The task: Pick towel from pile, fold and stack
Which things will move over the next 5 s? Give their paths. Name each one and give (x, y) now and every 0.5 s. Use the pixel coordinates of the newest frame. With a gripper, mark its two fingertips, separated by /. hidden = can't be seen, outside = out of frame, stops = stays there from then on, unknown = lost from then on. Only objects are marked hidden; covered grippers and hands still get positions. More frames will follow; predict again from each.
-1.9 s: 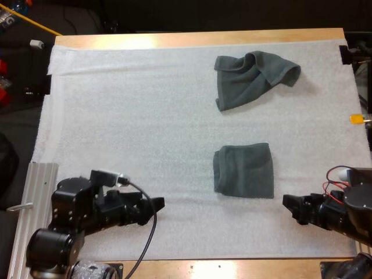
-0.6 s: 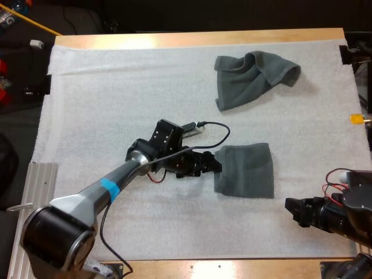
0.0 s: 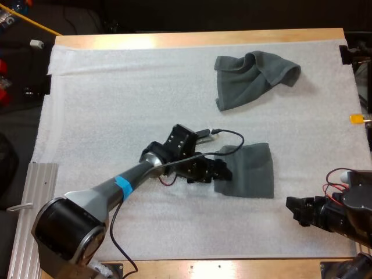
folded gray towel: (244, 171) (248, 170) (235, 172) (163, 162) (118, 159) (100, 163) (92, 166) stops
robot's left gripper: (218, 181)/(238, 174) (242, 183)/(263, 177) (237, 184)/(238, 184) (149, 160)/(150, 160) (93, 163)/(95, 163) (77, 166)/(93, 165) (73, 156)/(97, 151) (83, 178)/(106, 172) (92, 180)/(112, 172) (83, 140)/(103, 131) (90, 147)/(108, 138)

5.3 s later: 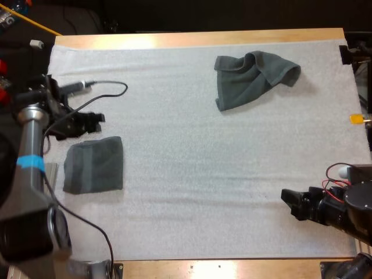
robot's left gripper: (79, 127)/(99, 118) (102, 108)/(125, 105) (104, 126)/(129, 125) (96, 141)/(122, 141) (88, 184)/(115, 186) (77, 219)/(106, 222) (76, 242)/(105, 245) (69, 218)/(99, 223) (70, 195)/(101, 199) (85, 201)/(112, 205) (85, 201)/(112, 204)
robot's right gripper: (283, 195)/(309, 184) (283, 178)/(310, 167) (324, 153)/(355, 149) (337, 158)/(370, 155) (343, 186)/outside (349, 215)/outside (349, 229)/outside (357, 214)/outside (361, 194)/outside (341, 201)/outside (340, 201)/outside

